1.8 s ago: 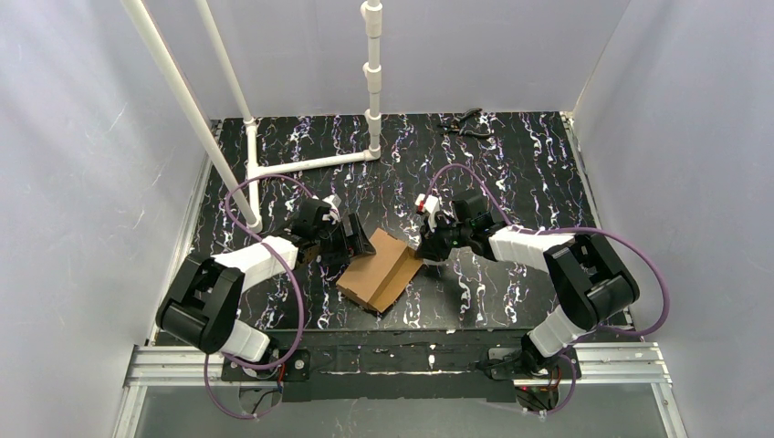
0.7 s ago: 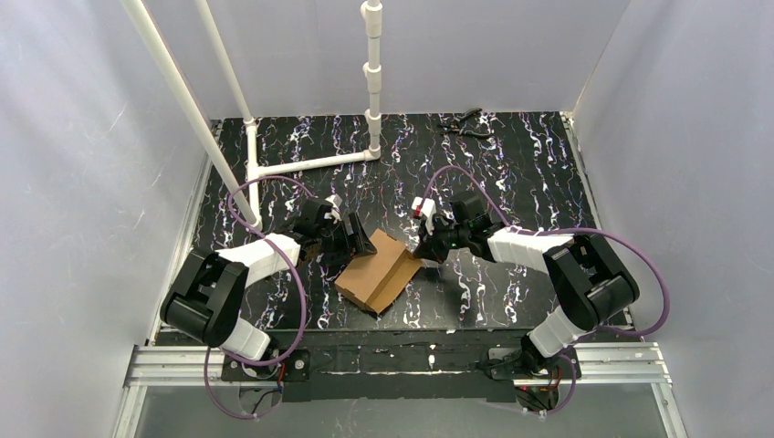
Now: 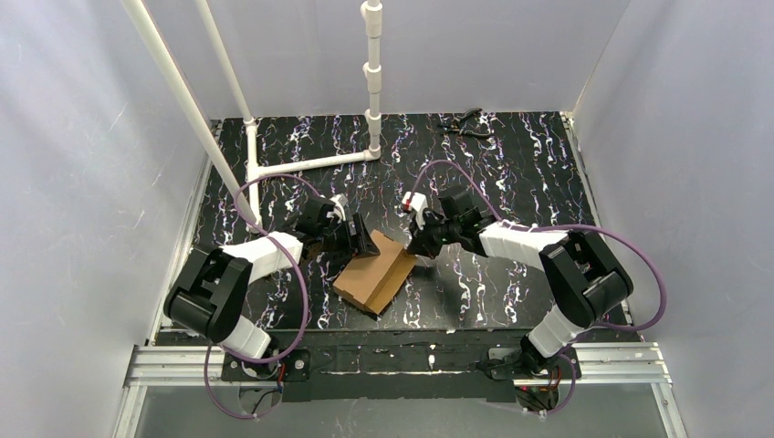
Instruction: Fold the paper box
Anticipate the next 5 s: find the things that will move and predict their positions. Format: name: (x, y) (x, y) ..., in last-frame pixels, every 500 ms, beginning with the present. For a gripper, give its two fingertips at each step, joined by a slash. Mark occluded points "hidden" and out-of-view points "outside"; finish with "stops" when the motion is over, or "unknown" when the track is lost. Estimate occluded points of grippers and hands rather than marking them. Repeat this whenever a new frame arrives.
brown cardboard box: (375, 272) (379, 273) (380, 273) (380, 273) (376, 273) (383, 263) (388, 258) stops
robot's left gripper: (358, 259)/(379, 252) (360, 260)/(381, 252) (345, 252)/(372, 243) (332, 270)/(357, 261) (347, 270)/(371, 263) (369, 272)/(391, 265) (352, 268)/(375, 256) (356, 249)/(371, 237) (357, 253)/(373, 241) (342, 280)/(358, 265) (348, 292)/(365, 277)
robot's right gripper: (407, 250)/(407, 250) (406, 247)/(406, 246) (420, 242)/(426, 229) (429, 253)/(430, 252) (415, 260)/(415, 260) (392, 243)/(392, 243) (424, 236)/(425, 235) (389, 222)/(389, 222) (403, 225)/(404, 224) (435, 259)/(444, 247) (435, 261)/(441, 250)

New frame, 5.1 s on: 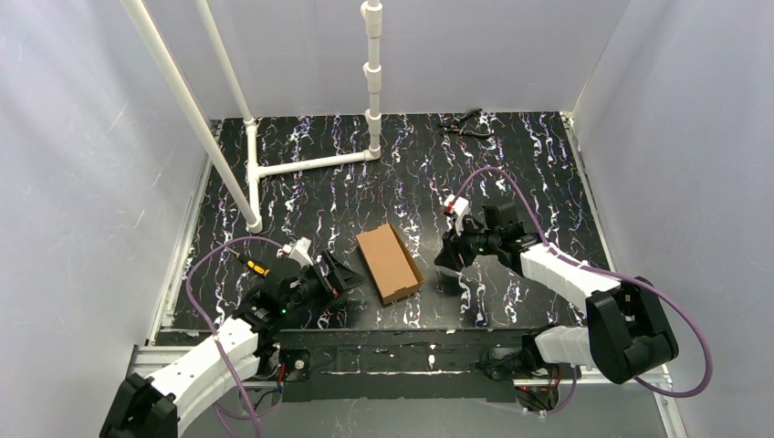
robot's left gripper: (348, 293)/(366, 277) (346, 289)/(364, 273) (354, 289)/(371, 277) (386, 271)/(393, 267) (376, 274)/(395, 265) (358, 266)/(384, 253) (374, 249)/(394, 240) (360, 256)/(387, 245) (352, 279)/(359, 275) (370, 268)/(375, 265) (378, 268)/(383, 266)
robot's right gripper: (434, 261)/(441, 251) (432, 269)/(438, 264) (427, 275)/(428, 274) (421, 287)/(421, 287) (439, 249)/(440, 248) (434, 226)/(435, 225) (408, 233)/(409, 232) (445, 217)/(453, 211) (422, 234)/(434, 228) (407, 245)/(417, 240) (408, 245)/(413, 242)

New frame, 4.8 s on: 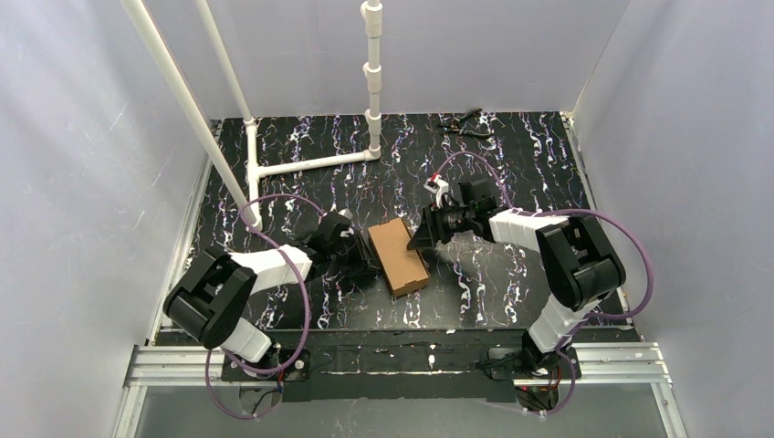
brown cardboard box: (398, 256) (410, 244) (423, 231) (423, 230) (423, 230) (421, 230) (382, 237) (374, 238) (375, 237) (378, 236) (382, 236)
robot's left gripper: (376, 269)/(380, 266) (384, 266)/(388, 263) (399, 243)/(404, 241) (361, 259)/(378, 251) (357, 269)/(380, 258) (354, 269)/(374, 258) (337, 280)/(361, 270) (331, 263)/(361, 259) (341, 235)/(365, 230) (365, 240)/(382, 234) (319, 233)/(342, 232)
robot's right gripper: (406, 246)/(414, 242) (411, 240)/(416, 237) (402, 234)/(406, 228) (390, 243)/(393, 234) (461, 218)/(461, 218) (432, 223)/(432, 223) (386, 238)/(386, 238) (431, 213)/(435, 207) (463, 226)/(471, 218) (464, 228)/(471, 219) (474, 214)/(491, 192)

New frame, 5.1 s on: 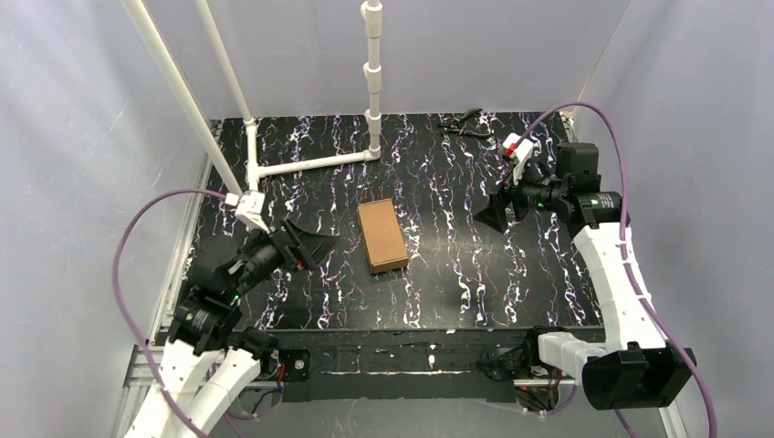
robot's left gripper: (316, 234)/(339, 234) (286, 250)/(316, 251) (282, 262)/(311, 260) (279, 268)/(308, 267) (280, 269)/(309, 268) (281, 270)/(310, 269) (285, 270)/(313, 268) (294, 270)/(319, 268) (293, 266)/(316, 268) stops
robot's right gripper: (474, 214)/(492, 191) (496, 193)/(523, 171) (494, 185)/(521, 171) (493, 186)/(521, 172) (493, 186)/(521, 173) (493, 187)/(521, 175) (490, 191)/(517, 178) (484, 200)/(507, 186) stops

